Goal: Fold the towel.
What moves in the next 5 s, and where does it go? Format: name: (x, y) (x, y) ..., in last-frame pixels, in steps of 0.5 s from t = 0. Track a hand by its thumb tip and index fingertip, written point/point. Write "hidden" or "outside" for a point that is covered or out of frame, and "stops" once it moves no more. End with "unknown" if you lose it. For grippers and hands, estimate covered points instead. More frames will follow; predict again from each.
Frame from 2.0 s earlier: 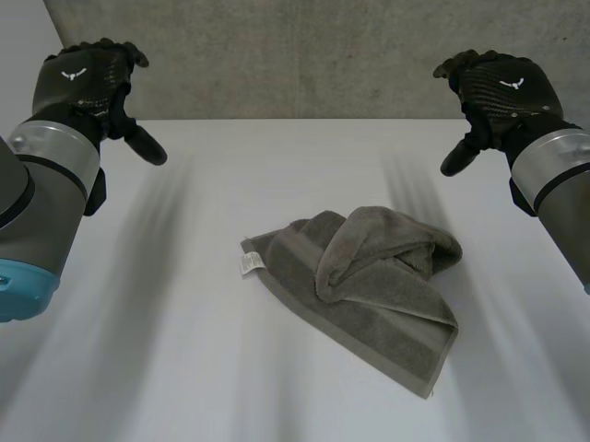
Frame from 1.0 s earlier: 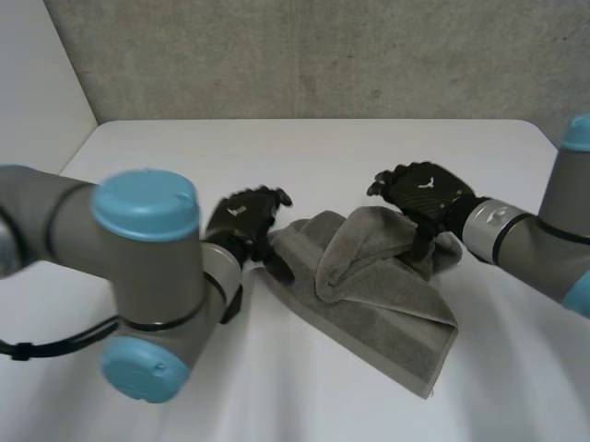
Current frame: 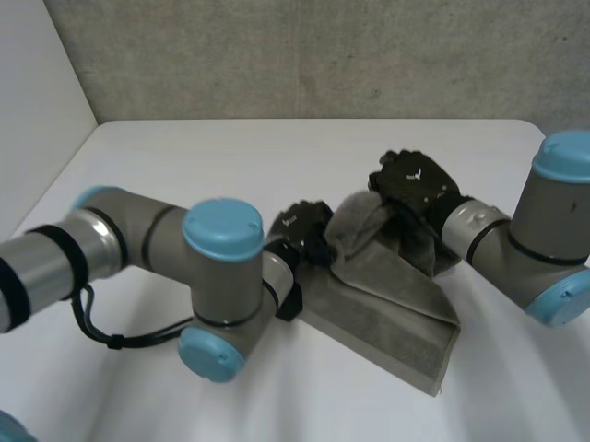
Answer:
gray towel: (378, 276) (354, 184) (360, 284) (362, 284) (357, 290) (350, 297) (345, 303) (340, 309) (326, 258) (315, 175) (324, 188)
left robot hand: (329, 259)/(333, 233) (224, 90)/(240, 78) (255, 298)/(271, 240) (282, 291)/(294, 263) (280, 289)/(292, 273) (264, 289)/(277, 274) (252, 289)/(264, 275) (241, 288)/(252, 277) (217, 223)/(229, 210) (182, 149)/(193, 133) (171, 198)/(181, 181)
right robot hand: (398, 221)/(372, 187) (407, 136)/(390, 87) (436, 300)/(399, 241) (452, 304)/(412, 241) (457, 310)/(412, 257) (447, 317)/(402, 275) (433, 323)/(393, 288) (418, 330)/(384, 300) (414, 246)/(392, 226) (428, 138)/(412, 121) (435, 188)/(420, 167)

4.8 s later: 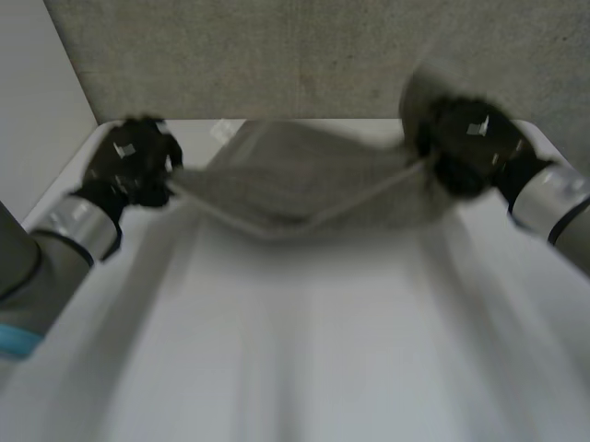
gray towel: (326, 169) (322, 215) (317, 262) (317, 266) (322, 272) (315, 265) (330, 232) (316, 110) (289, 222) (286, 225) (300, 212)
left robot hand: (168, 185)/(177, 168) (177, 217)/(186, 201) (185, 249)/(195, 233) (185, 249)/(194, 234) (183, 250)/(194, 235) (179, 248)/(189, 232) (178, 198)/(187, 185) (144, 81)/(152, 62) (166, 247)/(173, 231) (153, 274)/(156, 253) (127, 252)/(132, 233)
right robot hand: (435, 170)/(420, 149) (436, 215)/(419, 194) (437, 261)/(418, 239) (435, 282)/(414, 262) (441, 312)/(416, 288) (452, 304)/(429, 283) (450, 178)/(432, 163) (475, 56)/(465, 36) (460, 218)/(449, 205) (467, 234)/(457, 223) (505, 206)/(497, 193)

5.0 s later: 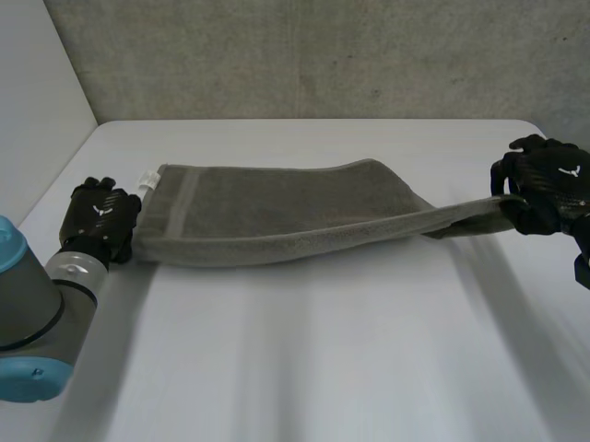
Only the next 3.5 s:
gray towel: (300, 212) (297, 194) (293, 156) (294, 155) (302, 210) (310, 265) (305, 281) (297, 286)
left robot hand: (127, 252)/(132, 233) (69, 157)/(75, 134) (86, 81)/(90, 58) (103, 62)/(106, 40) (118, 129)/(123, 111) (133, 196)/(140, 182) (127, 217)/(134, 205) (116, 227)/(124, 216)
right robot hand: (505, 206)/(497, 193) (531, 130)/(523, 120) outside outside outside (494, 205)/(485, 194) (492, 220)/(482, 208) (490, 238)/(479, 225)

